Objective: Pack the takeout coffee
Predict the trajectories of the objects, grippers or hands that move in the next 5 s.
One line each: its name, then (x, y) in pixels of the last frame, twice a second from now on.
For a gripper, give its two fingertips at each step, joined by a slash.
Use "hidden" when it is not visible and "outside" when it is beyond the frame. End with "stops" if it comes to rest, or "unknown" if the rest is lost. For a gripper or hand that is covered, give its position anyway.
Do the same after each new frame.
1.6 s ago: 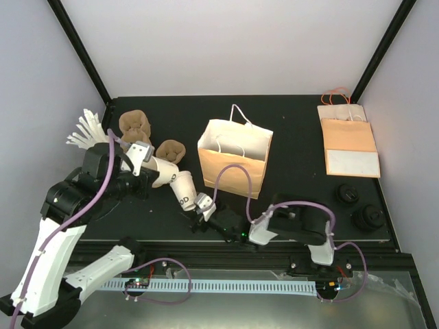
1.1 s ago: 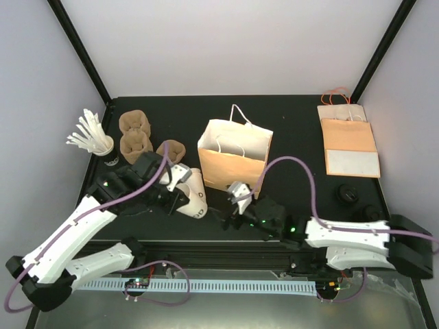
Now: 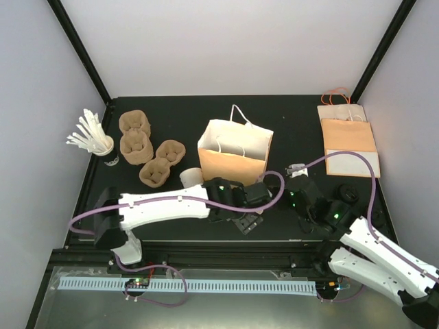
stack of white paper cups: (194, 187) (194, 187) (194, 187) (195, 189) (192, 189) (169, 186) (125, 185) (120, 192) stops
robot's left gripper: (237, 202)/(253, 220) (175, 175)/(193, 183) (179, 166)/(197, 172) (189, 171)/(199, 177) (197, 176)/(197, 176) (172, 171)/(173, 172) (116, 166)/(117, 165) (123, 178)/(124, 178) (114, 175)/(140, 162) (182, 196)/(199, 197) (205, 202)/(211, 201)
robot's right gripper: (268, 188)/(294, 185) (260, 189)/(285, 184) (259, 192)/(283, 185) (260, 195)/(284, 185) (260, 195)/(284, 185) (259, 194)/(283, 185) (261, 194)/(285, 184) (261, 201)/(285, 195) (262, 198)/(281, 197) (265, 196)/(278, 200) (259, 202)/(264, 205)

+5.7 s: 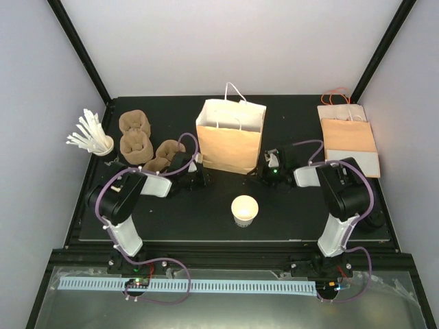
robot's left gripper: (211, 179)/(215, 178) (208, 189)/(218, 188) (198, 194)/(213, 196) (196, 196)/(211, 200) stops
robot's right gripper: (248, 175)/(252, 178) (263, 169)/(277, 174) (309, 168)/(334, 181) (339, 184)/(359, 203) (341, 182)/(357, 203) (343, 182)/(355, 200) (341, 183)/(354, 201) (343, 187)/(354, 202) (342, 166)/(359, 187) (341, 179)/(359, 198) (340, 182)/(356, 199)

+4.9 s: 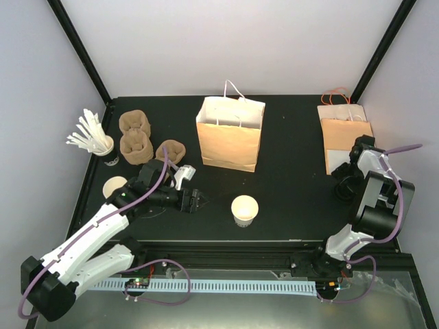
black cup lid: (346, 191) (348, 191) (350, 187) (310, 194) (269, 201) (249, 205) (247, 206) stops
robot's left gripper: (196, 197)/(212, 202) (195, 198)/(211, 202) (195, 197)/(211, 201) (196, 195)/(212, 199) (201, 198)/(215, 202) (208, 202)/(219, 203) (214, 207)/(220, 207) (218, 211)/(224, 210) stops
robot's right gripper: (340, 181)/(356, 198) (342, 185)/(356, 199) (344, 177)/(357, 191) (285, 156)/(305, 163) (247, 195)/(267, 192) (240, 205)/(260, 199) (237, 208)/(257, 201) (235, 209)/(255, 201) stops

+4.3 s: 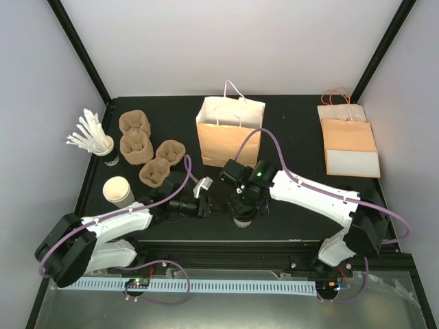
robot's right gripper: (234, 211)/(254, 202) (234, 211)/(254, 201) (232, 209)/(255, 198) (237, 211)/(260, 200) (236, 213)/(256, 204) (233, 213)/(256, 202) (240, 194)/(265, 188) (258, 205)/(266, 206) (255, 203)/(259, 204) stops

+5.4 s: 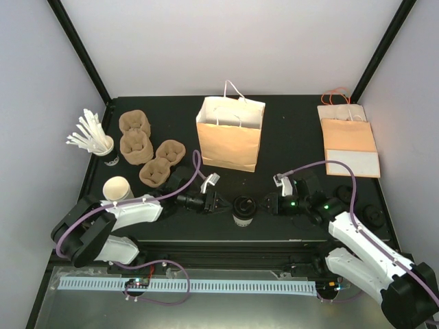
robot's left gripper: (229, 208)/(232, 207) (230, 208)/(232, 207) (230, 208)/(232, 208) (230, 208)/(232, 208) (228, 209)/(231, 208) (222, 196)/(226, 195) (225, 199)/(229, 199) (226, 201)/(229, 200) (228, 196)/(231, 196) (230, 197)/(232, 197) (231, 197)/(233, 196)
robot's right gripper: (257, 204)/(261, 205) (255, 206)/(260, 207) (255, 206)/(259, 207) (254, 205)/(259, 206) (253, 196)/(257, 196) (256, 192)/(261, 192) (257, 209)/(262, 210) (255, 208)/(259, 209) stops

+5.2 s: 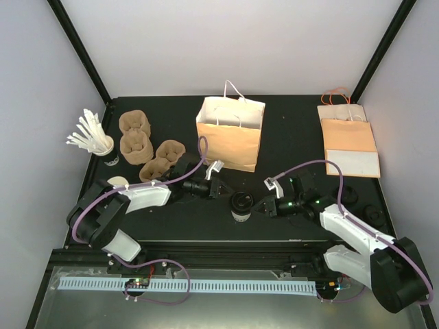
white paper cup: (241, 207) (245, 203) (246, 203) (221, 215) (214, 218) (214, 220) (214, 219) (211, 209) (208, 200) (208, 196) (208, 195)
black cup lid: (241, 202) (243, 196) (241, 201) (209, 218) (201, 222) (201, 223) (200, 221) (199, 208) (200, 196) (202, 189) (203, 188)
robot's left gripper: (233, 195)/(234, 195) (232, 189)/(236, 188) (230, 188)/(235, 187) (234, 191)/(241, 190) (198, 193)/(215, 194) (173, 204)/(192, 198) (172, 204)/(190, 198) (173, 197)/(191, 192) (181, 188)/(197, 185) (180, 184)/(203, 183) (185, 185)/(210, 186)
robot's right gripper: (251, 211)/(253, 211) (253, 204)/(257, 204) (255, 198)/(261, 198) (252, 204)/(264, 204) (227, 213)/(242, 199) (215, 237)/(207, 209) (221, 233)/(211, 209) (214, 218)/(212, 197) (203, 205)/(212, 186) stops

